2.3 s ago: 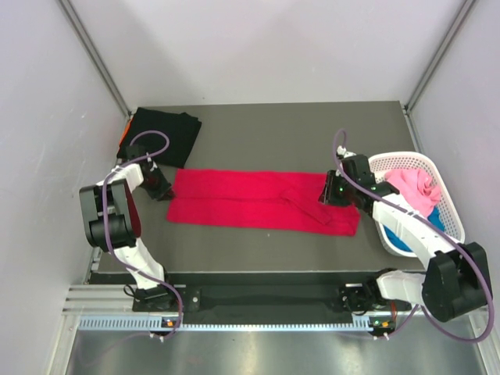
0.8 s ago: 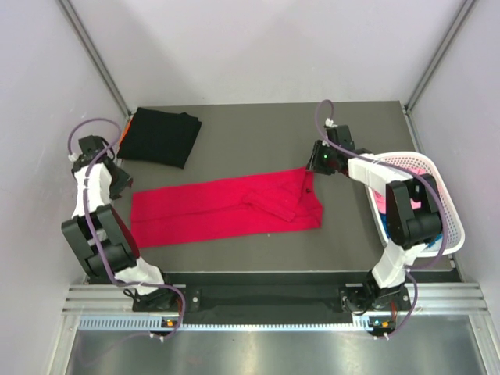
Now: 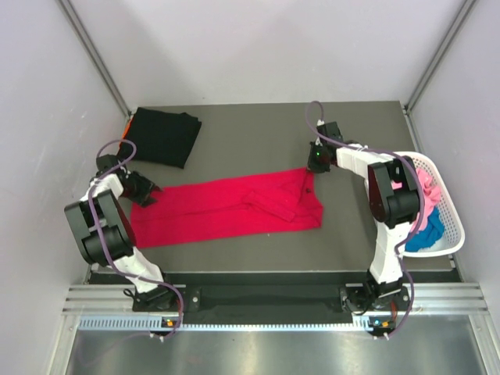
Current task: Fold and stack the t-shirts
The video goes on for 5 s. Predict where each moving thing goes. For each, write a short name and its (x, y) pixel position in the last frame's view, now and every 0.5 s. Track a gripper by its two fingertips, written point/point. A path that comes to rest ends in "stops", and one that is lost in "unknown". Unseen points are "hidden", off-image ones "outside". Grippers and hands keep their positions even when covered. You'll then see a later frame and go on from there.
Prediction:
red t-shirt: (229, 208) (230, 207) (230, 206) (230, 206) (230, 206) (233, 203) (241, 194) (248, 185) stops
robot's left gripper: (157, 200)/(162, 191) (153, 204)/(158, 196) (173, 178)/(179, 171) (200, 195)/(207, 189) (200, 194)/(207, 189) (200, 194)/(206, 190) (190, 185)/(198, 181) (195, 190)/(203, 186) (208, 196)/(214, 192) (215, 212)/(220, 207) (209, 217)/(215, 213)
robot's right gripper: (308, 171)/(308, 171) (308, 168)/(308, 168) (307, 159)/(310, 160) (306, 158)/(314, 159) (310, 168)/(315, 169) (311, 166)/(311, 166) (314, 145)/(314, 145) (313, 122)/(313, 122) (318, 122)/(320, 123) (339, 150)/(339, 150) (338, 173)/(338, 173)

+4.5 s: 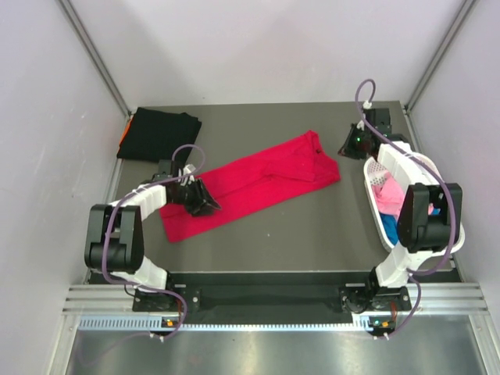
red t-shirt: (248, 184) (248, 184) (248, 184) (248, 184) (248, 184) (248, 184) (248, 184) (248, 184) (259, 181) (277, 172) (281, 170)
robot's left gripper: (214, 212)/(220, 208) (208, 218)/(214, 214) (203, 218)/(209, 214) (203, 198)/(210, 195) (207, 200)/(213, 196) (205, 199)/(212, 195) (203, 199)/(210, 196) (202, 196)/(209, 192) (201, 190)/(208, 187) (202, 198)/(210, 195) (200, 200)/(208, 198)
robot's right gripper: (340, 153)/(340, 153) (338, 175)/(338, 175) (339, 179)/(339, 179) (342, 168)/(346, 169) (343, 176)/(346, 179) (337, 176)/(341, 181) (336, 180)/(340, 184) (338, 178)/(338, 178) (346, 161)/(346, 161) (357, 135)/(358, 136) (357, 138)/(361, 141)

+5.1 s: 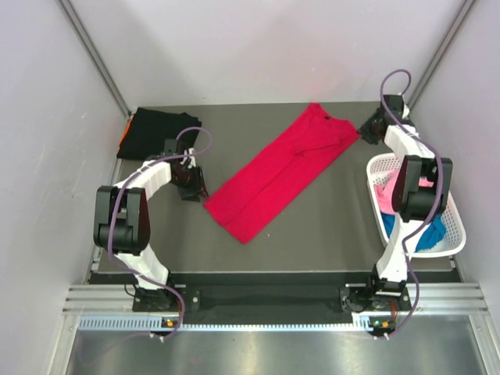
red t-shirt: (281, 170) (281, 170) (281, 170) (281, 170) (281, 171) (278, 175) (275, 177) (272, 178) (271, 179) (271, 179) (276, 177)
robot's left gripper: (200, 200)/(208, 198) (201, 204)/(210, 201) (203, 208)/(210, 206) (200, 207)/(209, 205) (205, 206)/(205, 206) (203, 218)/(203, 218) (191, 223)/(197, 221) (199, 200)/(205, 198) (216, 199)/(221, 197) (219, 199)/(224, 197) (221, 182)/(226, 180)
robot's right gripper: (358, 133)/(362, 137) (353, 148)/(357, 151) (347, 156)/(351, 159) (342, 168)/(346, 171) (341, 170)/(346, 173) (337, 164)/(342, 167) (339, 136)/(343, 140) (337, 141)/(341, 145) (340, 138)/(346, 142) (342, 139)/(347, 143) (347, 137)/(347, 137)

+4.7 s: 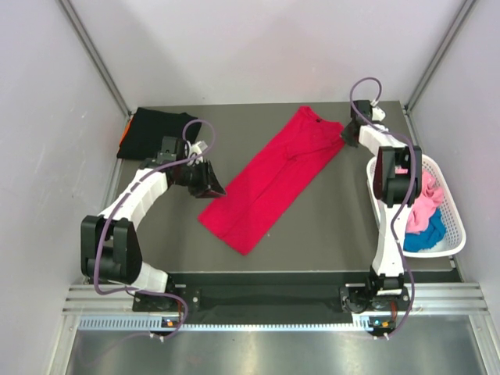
red t-shirt: (271, 179) (280, 175) (284, 173) (284, 173) (284, 173) (284, 173) (284, 173) (284, 173) (284, 173) (286, 174) (292, 182)
robot's left gripper: (221, 196)/(225, 194) (218, 188)/(223, 186) (216, 204)/(222, 202) (215, 200)/(221, 198) (215, 207)/(221, 205) (215, 209)/(221, 208) (215, 209)/(221, 208) (217, 209)/(222, 208) (217, 208)/(222, 206) (216, 206)/(221, 205) (224, 218)/(230, 218)
robot's right gripper: (346, 141)/(346, 141) (351, 133)/(351, 133) (346, 133)/(353, 138) (311, 152)/(322, 158) (274, 225)/(284, 232) (251, 245)/(259, 253) (255, 242)/(262, 251) (256, 242)/(261, 249) (257, 241)/(262, 248) (262, 245)/(262, 245) (290, 258)/(290, 258)

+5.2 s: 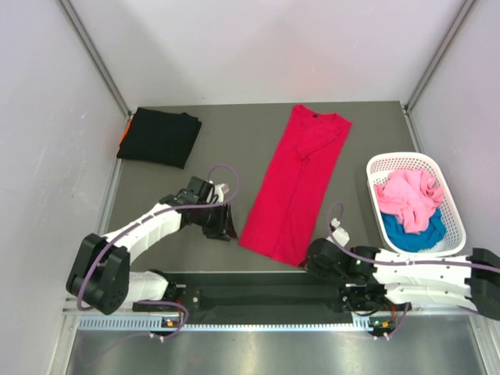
red t-shirt: (296, 186) (299, 188) (301, 190) (301, 190) (301, 189) (303, 186) (304, 182) (307, 171) (309, 160) stops
robot's left gripper: (231, 239)/(237, 238) (243, 247)/(250, 246) (245, 253)/(251, 252) (248, 254)/(253, 253) (253, 254)/(254, 254) (257, 248)/(257, 248) (270, 227)/(270, 227) (277, 188)/(277, 188) (278, 158)/(278, 158) (282, 154)/(282, 154) (281, 149)/(282, 148)
robot's right gripper: (300, 264)/(300, 264) (313, 268)/(313, 268) (315, 270)/(315, 270) (314, 270)/(314, 270) (313, 269)/(313, 269) (316, 269)/(316, 269) (321, 251)/(321, 251) (334, 212)/(334, 212) (336, 176)/(336, 176) (333, 169)/(333, 169) (334, 169)/(337, 171)

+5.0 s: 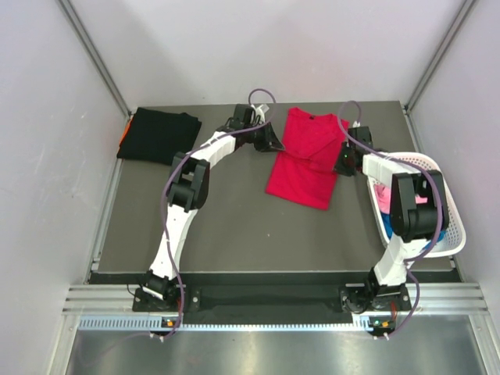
robot's left gripper: (281, 149)/(283, 148) (264, 156)/(267, 155) (269, 178)/(272, 177) (272, 181)/(272, 181) (270, 184)/(270, 184) (270, 185)/(270, 185) (268, 189)/(268, 189) (267, 193)/(267, 193) (264, 196)/(268, 195) (259, 193)/(263, 192) (261, 200)/(265, 198)
robot's right gripper: (334, 170)/(337, 171) (335, 159)/(339, 161) (325, 175)/(328, 176) (324, 174)/(326, 175) (324, 167)/(326, 168) (325, 156)/(327, 157) (328, 160)/(331, 161) (333, 183)/(336, 184) (334, 201)/(338, 202) (327, 208)/(331, 209) (325, 212)/(329, 214)

